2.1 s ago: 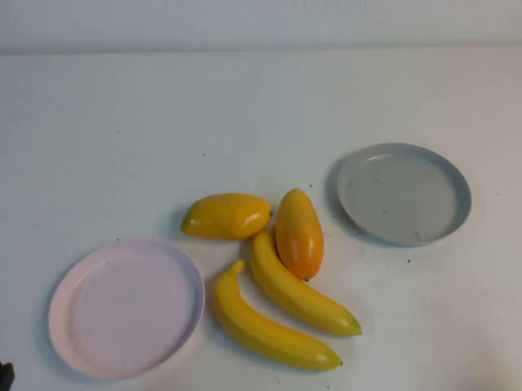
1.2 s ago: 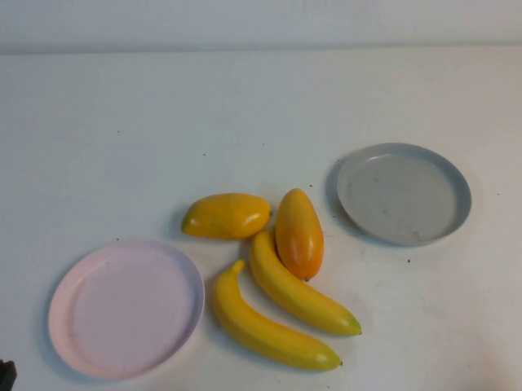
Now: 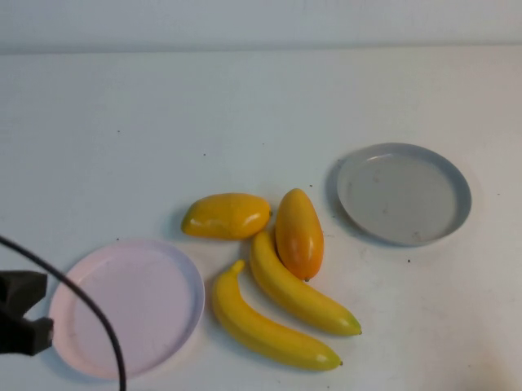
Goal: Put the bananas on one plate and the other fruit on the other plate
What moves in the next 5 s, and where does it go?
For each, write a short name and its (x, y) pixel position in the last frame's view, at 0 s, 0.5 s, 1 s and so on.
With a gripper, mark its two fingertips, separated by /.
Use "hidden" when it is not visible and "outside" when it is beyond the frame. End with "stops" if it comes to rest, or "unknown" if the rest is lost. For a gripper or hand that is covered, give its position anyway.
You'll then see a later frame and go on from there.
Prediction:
yellow mango with green tip: (227, 216) (227, 216) (227, 216) (227, 216) (225, 214) (224, 213) (219, 179) (164, 134) (104, 241) (104, 282) (101, 292)
robot's left gripper: (38, 288)/(38, 288) (142, 201)/(142, 202) (225, 190)/(225, 193) (251, 182)/(248, 227) (233, 190)/(231, 233) (228, 199)/(228, 237) (216, 169)/(230, 200) (152, 130)/(184, 158) (86, 225)/(123, 256) (92, 272)/(129, 297) (83, 274)/(129, 297)

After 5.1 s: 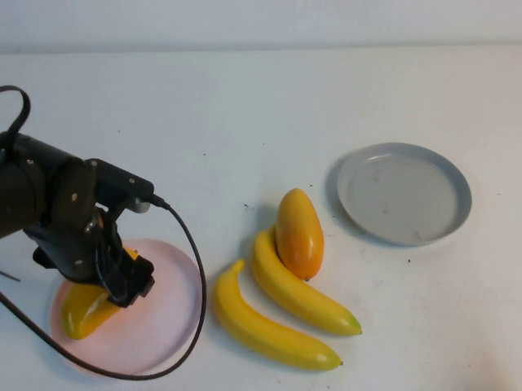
orange-yellow mango: (299, 234) (299, 234) (299, 234) (297, 235) (294, 230) (299, 198) (261, 173) (189, 219) (177, 259) (166, 299) (162, 315)
robot's left gripper: (83, 272)/(130, 295) (179, 193)/(228, 216) (266, 195)/(315, 210) (271, 213)/(319, 228) (274, 223)/(315, 238) (282, 194)/(319, 212) (248, 129)/(288, 156) (136, 241)/(171, 273) (126, 278)/(162, 304) (129, 268)/(174, 299) (134, 215)/(137, 216)

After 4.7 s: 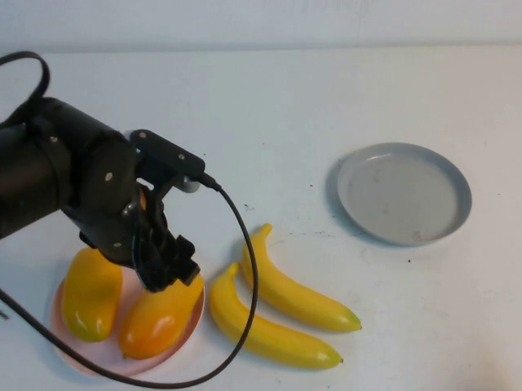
robot's left gripper: (134, 252)/(171, 276) (112, 211)/(112, 211) (93, 256)/(94, 257) (98, 282)/(98, 282) outside outside stops
robot's right gripper: outside outside outside outside outside outside outside outside outside outside (489, 244)/(489, 244)

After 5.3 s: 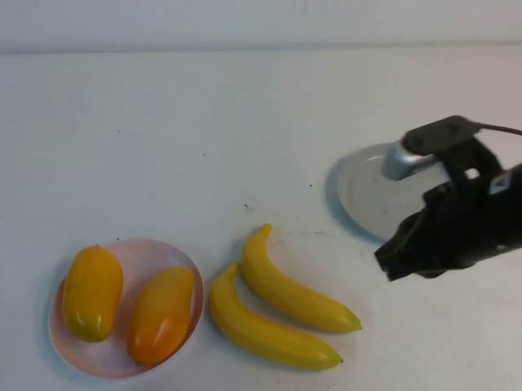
yellow banana: (290, 289) (290, 289) (290, 289) (325, 248) (369, 196) (402, 172) (414, 185) stops
robot's right gripper: (388, 259)/(388, 259) (297, 291)/(306, 282) (274, 306)/(292, 282) (286, 311)/(300, 287) (299, 244)/(316, 228) (410, 179)/(433, 175) (393, 195)/(419, 191) (347, 153)/(376, 150) (233, 235)/(258, 216) (285, 313)/(303, 282) (258, 355)/(273, 313)

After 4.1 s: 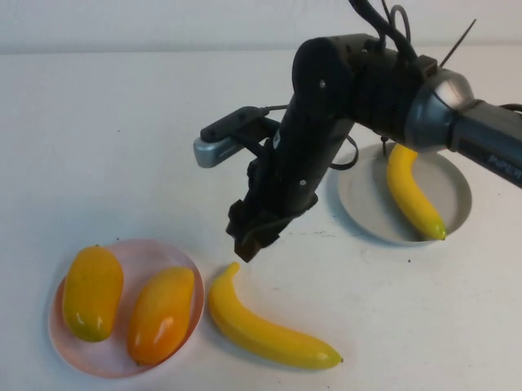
yellow banana: (264, 329) (264, 329) (264, 329) (265, 328) (276, 313) (311, 266) (347, 219) (376, 182) (375, 185) stops
robot's right gripper: (243, 250)/(268, 229) (285, 341)/(301, 308) (254, 352)/(271, 308) (256, 353)/(271, 309) (268, 347)/(279, 318) (290, 260)/(309, 241) (369, 175)/(392, 170) (352, 191)/(380, 186) (353, 172)/(381, 167) (410, 161)/(418, 160) (514, 217)/(516, 217)

